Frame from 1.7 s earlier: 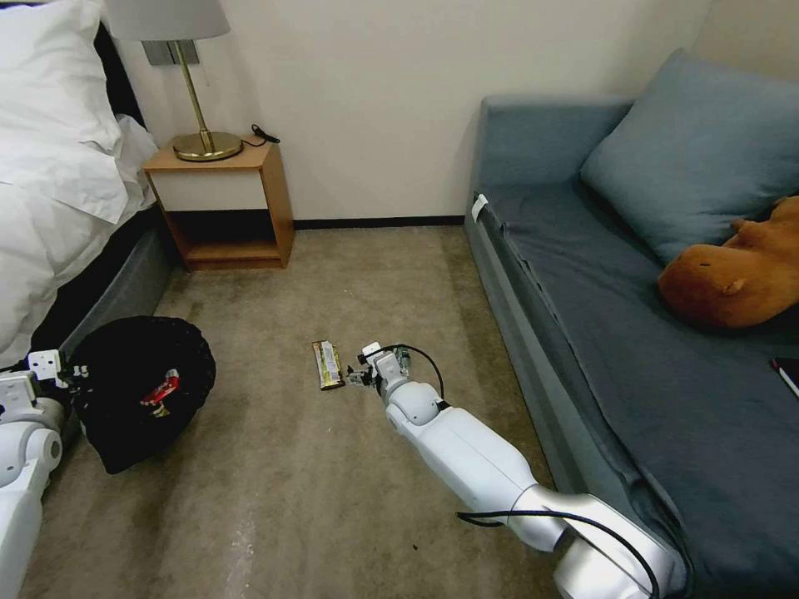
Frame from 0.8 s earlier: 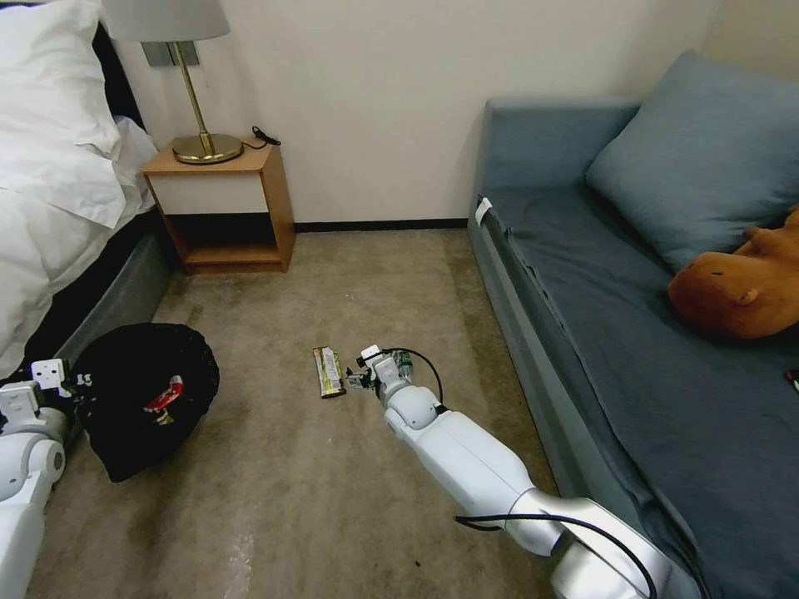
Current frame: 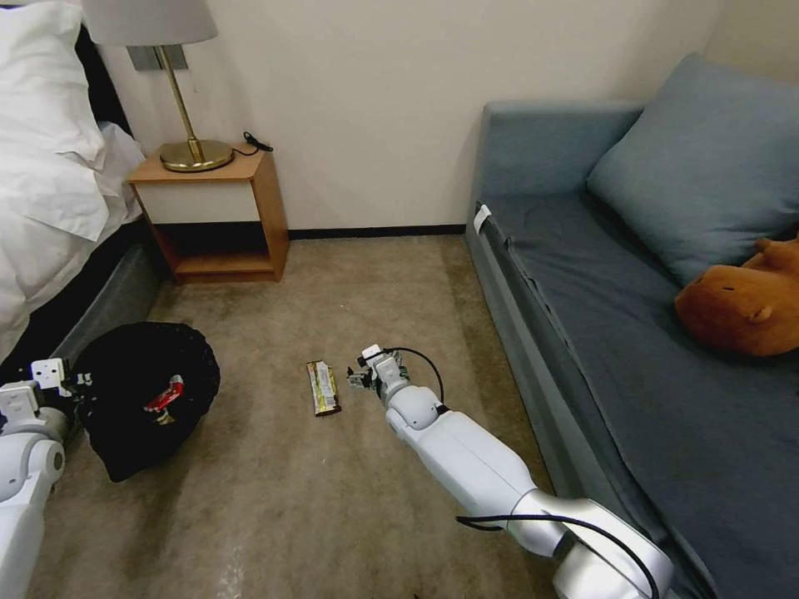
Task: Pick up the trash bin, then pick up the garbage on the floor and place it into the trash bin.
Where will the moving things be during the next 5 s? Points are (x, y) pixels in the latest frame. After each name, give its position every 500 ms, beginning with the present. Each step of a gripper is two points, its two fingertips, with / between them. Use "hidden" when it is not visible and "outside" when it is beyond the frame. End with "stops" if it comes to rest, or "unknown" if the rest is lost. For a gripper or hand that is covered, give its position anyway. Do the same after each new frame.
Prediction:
black-lined trash bin: (146, 396) (145, 395) (147, 396) (149, 398) (151, 401) (154, 404) (157, 407) stops
clear plastic bottle with green label: (398, 382) (399, 395) (400, 412) (400, 429) (401, 447) (401, 452) stops
yellow snack wrapper: (323, 388) (321, 402) (319, 418) (316, 436) (313, 453) (313, 457) stops
robot's left gripper: (83, 368)/(86, 368) (81, 367)/(84, 367) (83, 368)/(85, 367) (86, 372)/(89, 371) (90, 375)/(92, 374) (96, 381)/(99, 380) (97, 380)/(99, 380) (101, 378)/(104, 378) stops
robot's right gripper: (385, 351)/(350, 370) (380, 354)/(345, 374) (378, 356)/(344, 377) (379, 358)/(345, 379) (379, 362)/(346, 383) (383, 362)/(352, 387) (402, 384)/(370, 410) (404, 404)/(370, 429) (410, 423)/(377, 448) (419, 436)/(389, 462) (415, 448)/(396, 464)

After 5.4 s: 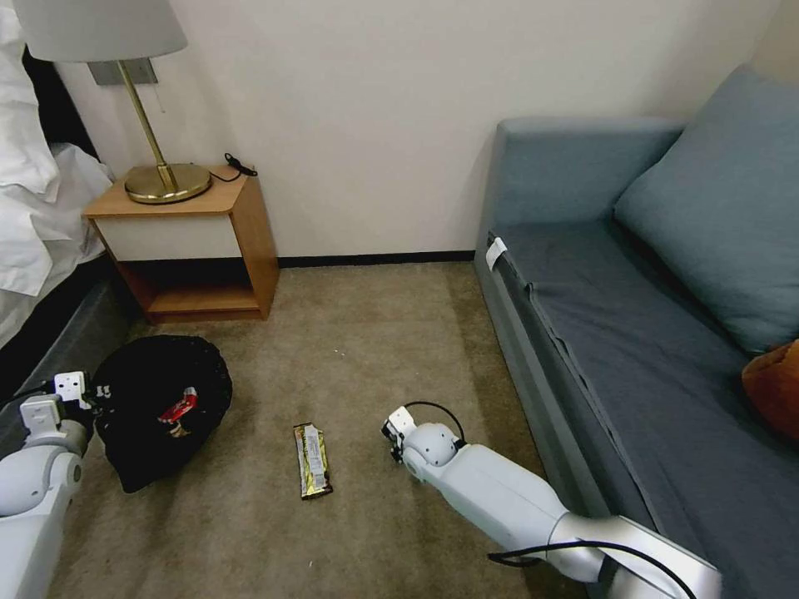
black-lined trash bin: (161, 407) (166, 406) (175, 401) (188, 398) (206, 398) (218, 400) (224, 402) (218, 403) (198, 402) (197, 399) (201, 396)
clear plastic bottle with green label: (407, 448) (366, 392) (286, 346) (261, 342) (238, 346) (220, 358) (209, 376) (205, 402) (207, 413) (211, 412) (216, 409)
robot's left gripper: (103, 382)/(106, 381) (111, 377)/(113, 377) (118, 372)/(121, 372) (131, 368)/(134, 368) (155, 367)/(158, 367) (168, 370)/(171, 370) (176, 372)/(178, 372) (172, 375)/(175, 375) (138, 374)/(140, 374) (135, 369)/(138, 369) (147, 370)/(149, 369)
robot's right gripper: (404, 437)/(397, 443) (354, 378)/(348, 383) (253, 331)/(244, 337) (265, 340)/(258, 345) (241, 340)/(233, 346) (204, 357)/(196, 363) (214, 359)/(192, 374) (235, 350)/(193, 381) (316, 351)/(281, 378) (315, 405)/(282, 436) (315, 433)/(284, 468)

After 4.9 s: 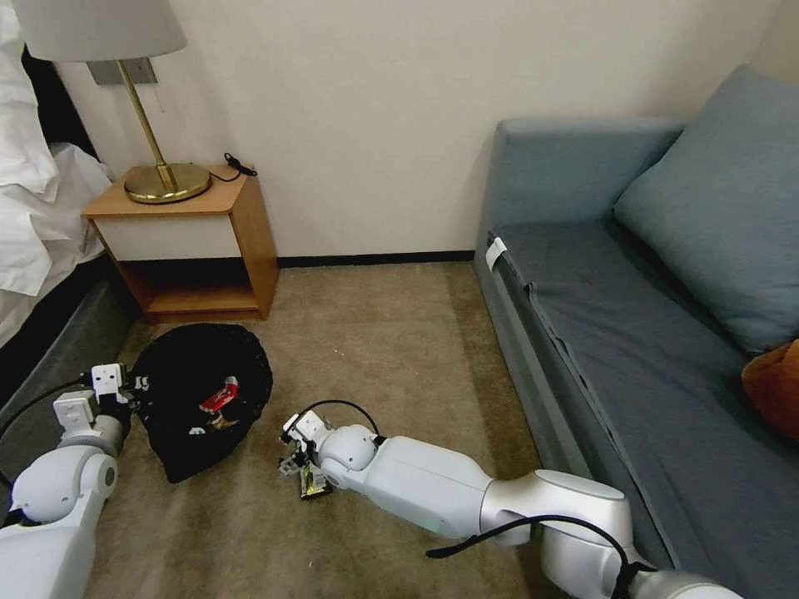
black-lined trash bin: (200, 397) (206, 393) (205, 382) (208, 379) (211, 378) (214, 379) (217, 380) stops
clear plastic bottle with green label: (215, 409) (221, 406) (220, 394) (224, 391) (227, 390) (230, 390) (232, 392) stops
robot's left gripper: (144, 369)/(146, 369) (149, 365)/(152, 365) (147, 355)/(149, 355) (151, 352)/(154, 352) (156, 350)/(159, 350) (157, 353)/(159, 353) (159, 354)/(161, 354) stops
robot's right gripper: (314, 429)/(283, 463) (326, 449)/(298, 485) (320, 458)/(293, 497) (320, 471)/(293, 511) (323, 472)/(297, 512) (326, 475)/(303, 510) (330, 475)/(309, 511) (329, 477)/(309, 509) (329, 479)/(310, 511) (326, 484)/(315, 503) (327, 484)/(317, 501)

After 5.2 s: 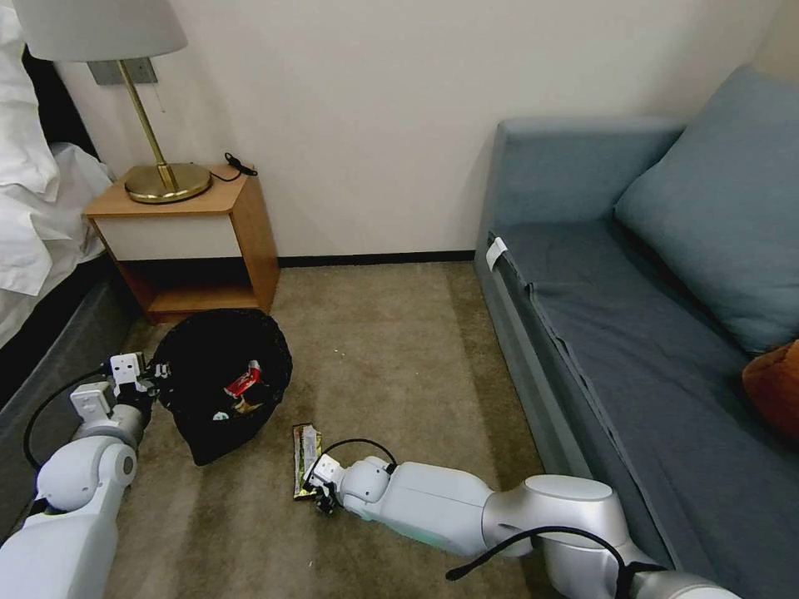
robot's left gripper: (165, 356)/(168, 356) (165, 356)/(168, 356) (161, 356)/(163, 355) (156, 355)/(158, 354) stops
robot's right gripper: (327, 484)/(317, 501) (324, 491)/(324, 491) (323, 486)/(323, 486) (324, 477)/(322, 480) (325, 451)/(311, 474) (325, 436)/(301, 473) stops

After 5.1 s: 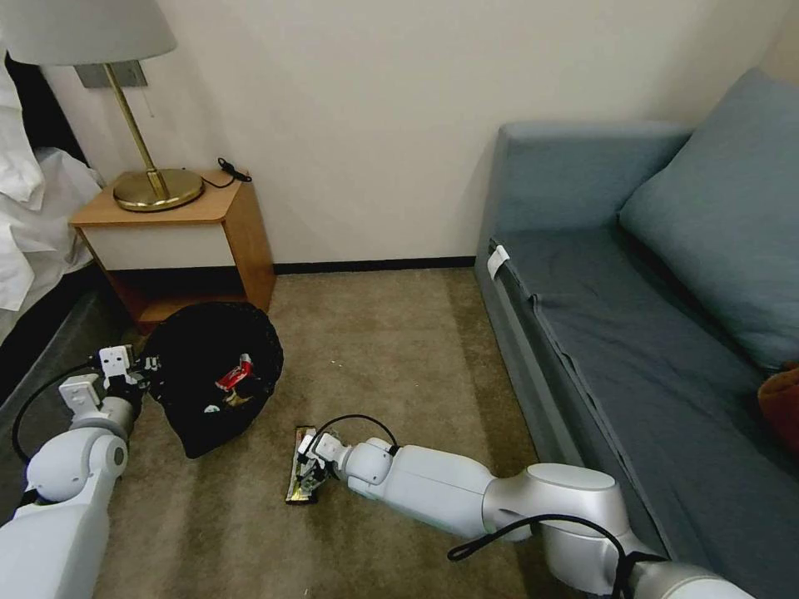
yellow snack wrapper: (305, 464) (305, 469) (303, 476) (302, 482) (301, 489) (299, 495) stops
robot's right gripper: (321, 438)/(299, 478) (321, 441)/(299, 480) (319, 444)/(298, 484) (314, 449)/(292, 490) (309, 457)/(286, 499) (306, 462)/(283, 505) (306, 468)/(284, 512) (312, 470)/(291, 513) (311, 479)/(290, 524) (314, 485)/(295, 529) (312, 495)/(297, 529)

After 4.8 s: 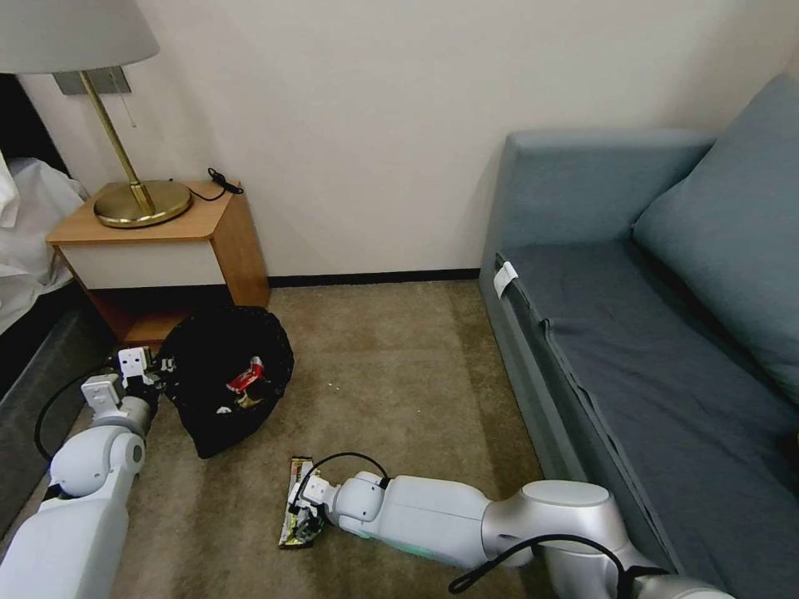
black-lined trash bin: (226, 376) (227, 376) (226, 376) (224, 373) (219, 373) (209, 374) (197, 370) (197, 372) (200, 376) (204, 379) (207, 378)
clear plastic bottle with green label: (241, 386) (242, 386) (242, 386) (241, 383) (235, 383) (224, 384) (213, 381) (214, 383) (217, 386) (220, 389) (224, 388)
yellow snack wrapper: (298, 502) (300, 499) (307, 497) (308, 483) (308, 452) (296, 406) (303, 393) (291, 369) (272, 340) (253, 312) (231, 341)
robot's left gripper: (170, 351)/(172, 351) (172, 351)/(174, 351) (171, 352)/(173, 351) (172, 351)/(175, 350) (164, 348)/(166, 348) (154, 348)/(156, 347) (139, 345)/(141, 344) (129, 347)/(131, 347) (130, 352)/(132, 351) (148, 352)/(151, 352) (151, 353)/(153, 352)
robot's right gripper: (313, 492)/(296, 531) (311, 501)/(300, 528) (308, 513)/(304, 524) (308, 511)/(308, 511) (303, 463)/(302, 464) (295, 404)/(294, 404) (299, 398)/(299, 398) (328, 372)/(328, 372) (319, 336)/(319, 337) (248, 318)/(248, 318) (207, 351)/(207, 351)

